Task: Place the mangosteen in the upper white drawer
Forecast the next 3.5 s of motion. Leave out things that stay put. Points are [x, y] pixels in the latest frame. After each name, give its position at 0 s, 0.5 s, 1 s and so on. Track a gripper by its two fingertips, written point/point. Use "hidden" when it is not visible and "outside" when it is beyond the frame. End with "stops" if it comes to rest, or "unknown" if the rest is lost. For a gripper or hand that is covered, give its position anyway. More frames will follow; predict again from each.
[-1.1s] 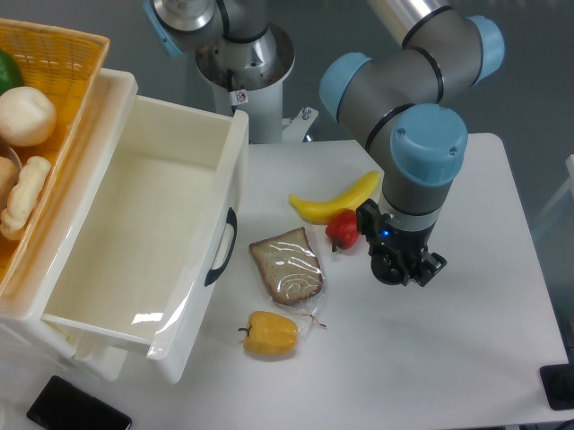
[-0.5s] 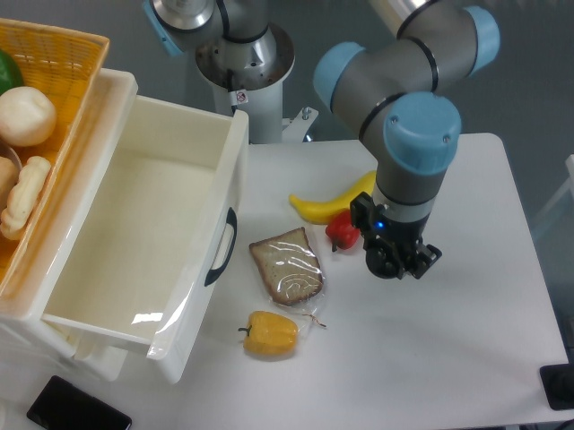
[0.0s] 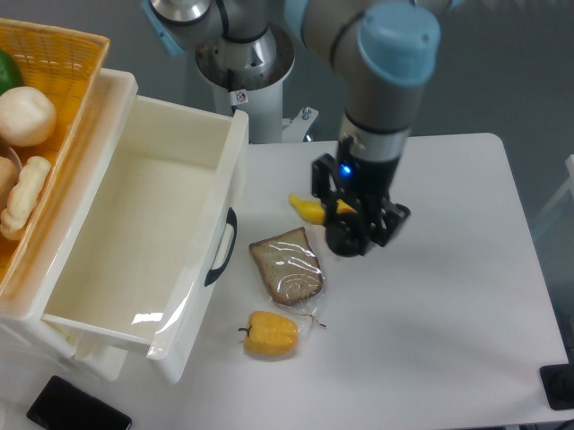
dark round mangosteen: [345, 236] [261, 232] [195, 216] [165, 218] [151, 224] [157, 234] [169, 245] [180, 255]
gripper: [344, 241]/[344, 240] [258, 239]/[256, 237] [191, 218]/[189, 216] [151, 218]/[150, 216] [155, 228]/[150, 219] [158, 248]/[142, 205] [158, 245]/[135, 197] [235, 244]/[184, 206]

